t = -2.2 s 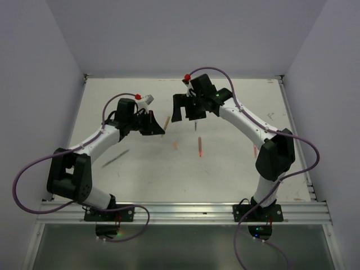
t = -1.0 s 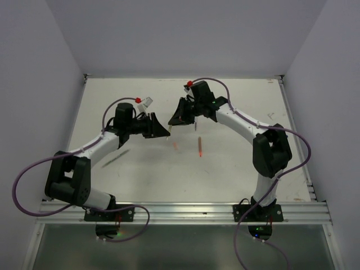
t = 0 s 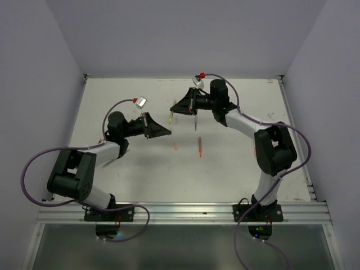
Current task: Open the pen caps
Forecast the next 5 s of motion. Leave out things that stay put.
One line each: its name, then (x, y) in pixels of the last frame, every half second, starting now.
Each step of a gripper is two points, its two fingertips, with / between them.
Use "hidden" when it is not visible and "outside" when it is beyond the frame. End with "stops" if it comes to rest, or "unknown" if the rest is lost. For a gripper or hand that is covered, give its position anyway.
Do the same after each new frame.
slim yellow highlighter: (172, 112) (192, 128) (208, 141) (206, 145) stops
translucent yellow cap: (169, 133) hidden hidden hidden hidden (172, 147) stops
thin pink pen: (255, 145) (255, 145) (255, 145) hidden hidden hidden hidden (255, 145) (255, 145) (253, 145) (240, 151)
clear pinkish cap: (255, 155) (255, 155) (255, 155) hidden hidden hidden hidden (255, 155) (255, 155) (256, 155) (232, 158)
robot's left gripper: (171, 132)/(171, 132) (166, 141)/(166, 141) (166, 147)/(166, 147) (167, 147)/(167, 147) (170, 146)/(170, 146) (169, 146)/(171, 145) (169, 145)/(175, 143) (162, 145)/(170, 144) stops
robot's right gripper: (171, 109)/(172, 110) (196, 111)/(197, 111) (207, 138)/(207, 138) (205, 143)/(206, 143) (205, 144)/(206, 144) (200, 143)/(207, 144) (202, 134)/(213, 136) (245, 115)/(260, 118) (249, 119)/(258, 121) (251, 120)/(254, 120) (253, 119)/(254, 120)

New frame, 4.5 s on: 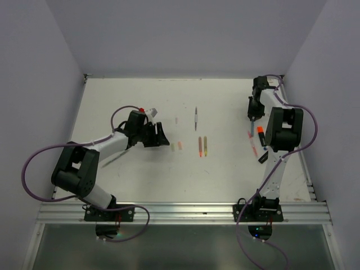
slim blue highlighter: (253, 127) (253, 126) (213, 124) (187, 126) (179, 128) (177, 126) (176, 129) (173, 132) (161, 127) stops
translucent blue cap: (253, 120) (253, 119) (214, 116) hidden (180, 119) (177, 117) (177, 113) (183, 113) (185, 135) (185, 147) (181, 147)
thin pink pen: (253, 145) (239, 152) (245, 159) (248, 164) stops
clear pinkish cap: (256, 155) (230, 158) (235, 166) (239, 171) stops
robot's left gripper: (160, 144)/(169, 143) (160, 144)/(168, 143) (166, 133)/(175, 133) (177, 127)/(183, 127) (182, 133)/(185, 133) (181, 135)/(181, 135) (181, 135)/(181, 135) (179, 140)/(179, 140) (161, 134)/(161, 134) stops
robot's right gripper: (251, 120)/(254, 120) (253, 119)/(254, 119) (218, 107)/(220, 107) (181, 121)/(182, 122) (179, 117)/(180, 118) (176, 116)/(177, 117) (178, 109)/(179, 110) (183, 111)/(184, 111) (184, 141)/(185, 141) (184, 146)/(186, 146) (180, 146)/(181, 146)

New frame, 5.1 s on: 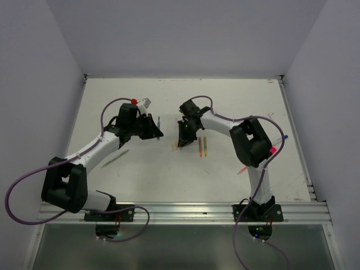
slim yellow highlighter: (205, 146) (205, 146) (205, 146) (205, 146) (205, 146) (208, 146) (211, 146) stops
slim orange highlighter: (200, 147) (200, 147) (200, 147) (200, 147) (201, 147) (205, 147) (208, 147) stops
slim blue highlighter: (159, 128) (160, 130) (181, 133) (193, 142) (199, 147) stops
thin pink pen: (249, 165) (249, 165) (249, 165) (249, 165) (249, 165) (249, 165) (249, 165) (249, 165) (249, 165) (235, 152) (216, 137)
clear pinkish cap: (240, 172) (240, 172) (240, 172) (240, 172) (240, 172) (240, 172) (240, 172) (240, 172) (241, 172) (229, 162) (211, 147)
robot's left gripper: (162, 134)/(162, 134) (164, 136)/(164, 136) (183, 140)/(183, 140) (199, 148)/(199, 148) (198, 152)/(200, 152) (197, 152)/(203, 151) (192, 146)/(199, 146) (190, 140)/(196, 140) (186, 140)/(193, 140) (186, 139)/(191, 139) (191, 136)/(195, 136)
robot's right gripper: (179, 146)/(180, 146) (174, 145)/(183, 145) (220, 119)/(230, 124) (234, 139)/(243, 145) (239, 141)/(248, 148) (242, 142)/(251, 149) (248, 158)/(255, 163) (249, 161)/(253, 165) (249, 163)/(250, 164) (228, 144)/(229, 144) (201, 127)/(202, 127)

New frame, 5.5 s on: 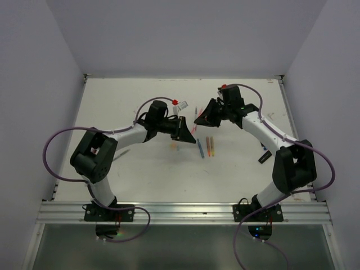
thin pink pen: (197, 121) (184, 118) (182, 111) (189, 106) (201, 116) (203, 119) (202, 119) (200, 119) stops
clear pinkish cap: (192, 133) (183, 131) (180, 133) (175, 124) hidden hidden hidden (173, 121) stops
clear greyish cap: hidden (177, 120) (177, 120) (177, 120) (177, 120) (177, 120) (182, 122) (191, 124) stops
robot's left gripper: (195, 141)/(196, 141) (189, 137)/(189, 137) (184, 140)/(184, 140) (177, 129)/(177, 129) (170, 126)/(170, 126) (172, 124)/(173, 123) (170, 124)/(175, 123) (168, 124)/(174, 123) (164, 126)/(171, 125) (161, 123)/(168, 123) (161, 130)/(168, 130)
robot's right gripper: (195, 122)/(196, 123) (184, 116)/(184, 116) (181, 109)/(181, 110) (187, 103)/(188, 104) (203, 119)/(204, 119) (202, 119)/(203, 120) (201, 119)/(202, 119) (199, 118)/(201, 118) (201, 117)/(207, 118) (257, 117)/(264, 121) (256, 128)/(269, 133)

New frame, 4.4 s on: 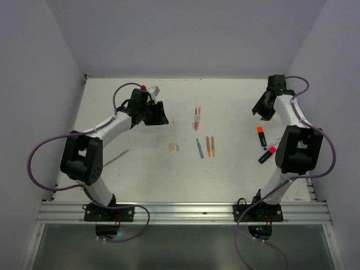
black and orange highlighter: (262, 137) (262, 137) (260, 136) (253, 132) (215, 132) (186, 132) (182, 131) (180, 129) (179, 131) (179, 132) (178, 135)
wide bright orange cap: (260, 129) (260, 129) hidden hidden hidden (183, 124) (179, 124) hidden hidden hidden hidden
robot's left gripper: (160, 123)/(168, 122) (161, 130)/(168, 130) (161, 130)/(169, 130) (161, 129)/(169, 129) (170, 123)/(178, 121) (172, 123)/(179, 119) (178, 122)/(181, 121) (179, 123)/(182, 122) (179, 125)/(182, 122) (179, 124)/(180, 123) (176, 128)/(177, 127)
robot's right gripper: (254, 115)/(260, 119) (256, 126)/(269, 131) (254, 135)/(263, 137) (250, 132)/(255, 133) (195, 130)/(199, 129) (183, 132)/(187, 132) (180, 131)/(184, 131) (177, 128)/(181, 128) (177, 131)/(181, 131) (177, 132)/(181, 131) (175, 137)/(179, 136)

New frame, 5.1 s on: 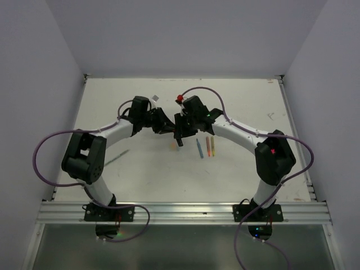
black and orange highlighter: (178, 136) (187, 155) (197, 162) (206, 170) (205, 173) stops
wide bright orange cap: hidden (169, 114) (170, 141) (171, 169) (173, 176) stops
black and pink highlighter: (267, 155) (267, 155) (267, 155) (267, 155) (267, 155) (267, 155) (267, 155) (267, 155) (266, 153) (265, 158) (241, 138)
robot's left gripper: (176, 128)/(177, 127) (171, 116)/(172, 116) (173, 154)/(174, 154) (171, 174)/(173, 173) (172, 177)/(175, 176) (164, 174)/(175, 173) (165, 161)/(177, 163) (163, 157)/(174, 159) (162, 156)/(172, 157) (162, 154)/(173, 155) (166, 137)/(176, 137)
robot's right gripper: (175, 137)/(179, 137) (184, 155)/(188, 154) (204, 165)/(209, 165) (206, 171)/(211, 172) (202, 173)/(206, 173) (199, 167)/(212, 167) (245, 140)/(258, 149) (260, 148)/(273, 157) (260, 152)/(268, 157) (261, 158)/(266, 161) (250, 135)/(255, 137)

